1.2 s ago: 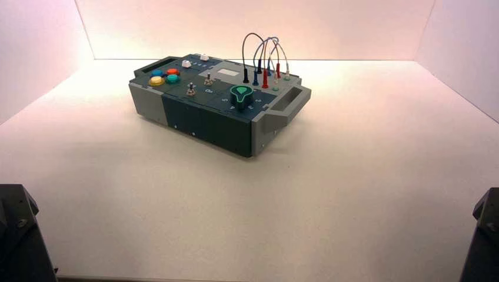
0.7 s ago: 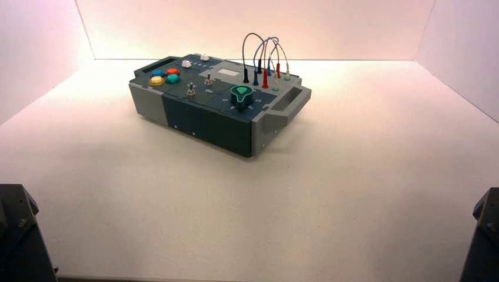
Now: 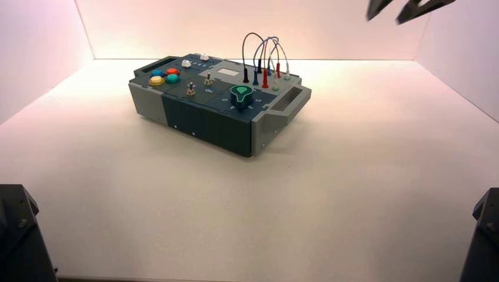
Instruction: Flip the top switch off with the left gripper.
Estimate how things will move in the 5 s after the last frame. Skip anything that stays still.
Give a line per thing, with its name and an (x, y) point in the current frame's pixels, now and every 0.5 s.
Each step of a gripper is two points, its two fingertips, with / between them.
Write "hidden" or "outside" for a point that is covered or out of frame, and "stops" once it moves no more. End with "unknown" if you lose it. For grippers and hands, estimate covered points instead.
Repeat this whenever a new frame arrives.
robot's left gripper: outside (158, 32)/(200, 40) (184, 45)/(222, 52) (190, 55)/(227, 63) (188, 59)/(224, 68) (186, 63)/(222, 73) (182, 66)/(217, 77) (185, 62)/(221, 72) (185, 64)/(220, 73) (189, 67)/(214, 72) (188, 66)/(209, 71)
robot's right gripper: (359, 10)/(416, 19) (310, 59)/(361, 61) (300, 72)/(348, 73) (286, 77)/(332, 77) (285, 86)/(330, 83) (286, 93)/(330, 89) (287, 95)/(331, 89) stops

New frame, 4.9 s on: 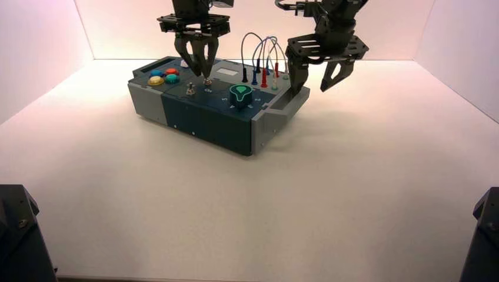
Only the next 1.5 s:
robot's left gripper: (189, 67)/(210, 71) (187, 62)/(213, 66) (193, 45)/(211, 48) (194, 42)/(194, 42)
robot's right gripper: (288, 97)/(331, 90) (288, 94)/(331, 88) (295, 77)/(340, 72) (301, 69)/(348, 64)

